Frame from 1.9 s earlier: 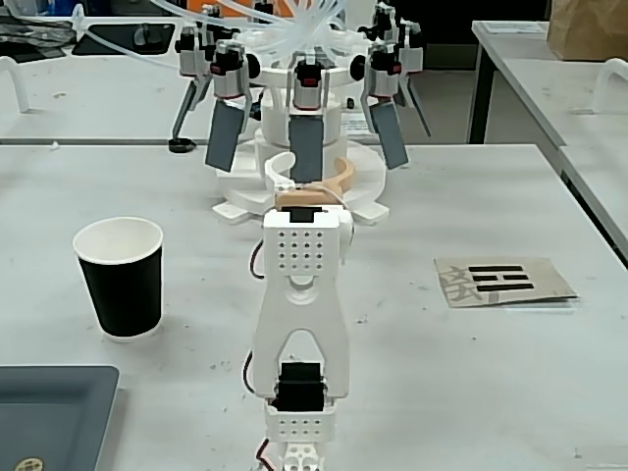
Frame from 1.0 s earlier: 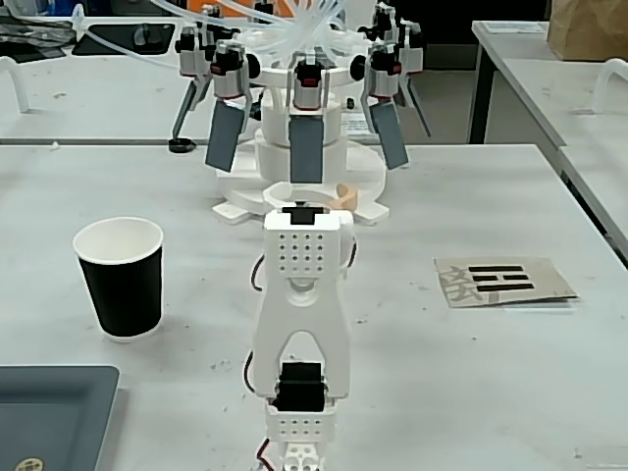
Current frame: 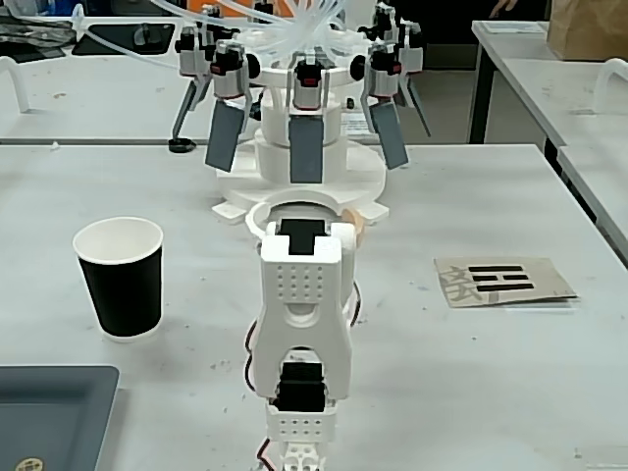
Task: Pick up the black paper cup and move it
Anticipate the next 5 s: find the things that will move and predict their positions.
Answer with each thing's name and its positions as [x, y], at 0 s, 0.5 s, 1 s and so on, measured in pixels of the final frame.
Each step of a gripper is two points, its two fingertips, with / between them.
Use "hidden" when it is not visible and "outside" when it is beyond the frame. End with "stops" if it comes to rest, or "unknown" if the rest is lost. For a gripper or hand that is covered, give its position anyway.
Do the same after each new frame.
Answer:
white and tan robot gripper: [264, 207]/[346, 213] [227, 218]/[331, 221] [124, 234]/[262, 201] [86, 263]/[227, 209] [66, 265]/[202, 210] [53, 267]/[184, 213] [39, 269]/[166, 217] [32, 276]/[153, 224] [34, 276]/[146, 230] [52, 261]/[143, 231] [68, 251]/[143, 231]

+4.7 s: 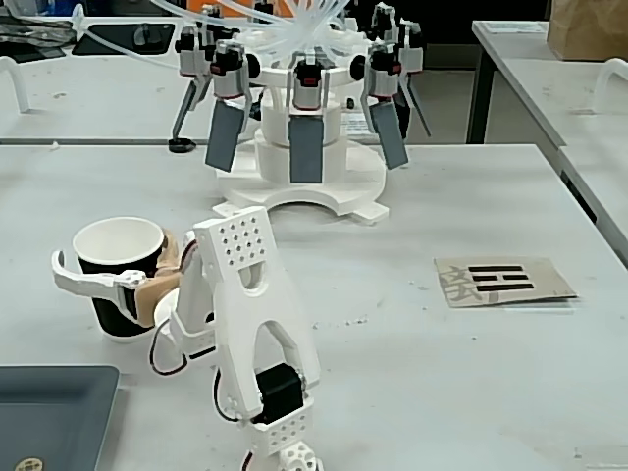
black paper cup: [121, 278] [124, 272] [128, 266] [146, 258] [166, 252] [192, 251] [223, 250] [263, 253] [294, 249] [301, 225] [306, 210]
white and tan robot gripper: [59, 255]/[142, 232] [74, 248]/[143, 231] [89, 240]/[143, 231] [108, 231]/[163, 221] [127, 224]/[184, 215] [153, 221]/[211, 213] [184, 219]/[243, 214] [227, 218]/[289, 216] [264, 211]/[324, 213] [274, 188]/[328, 190] [280, 175]/[333, 177]

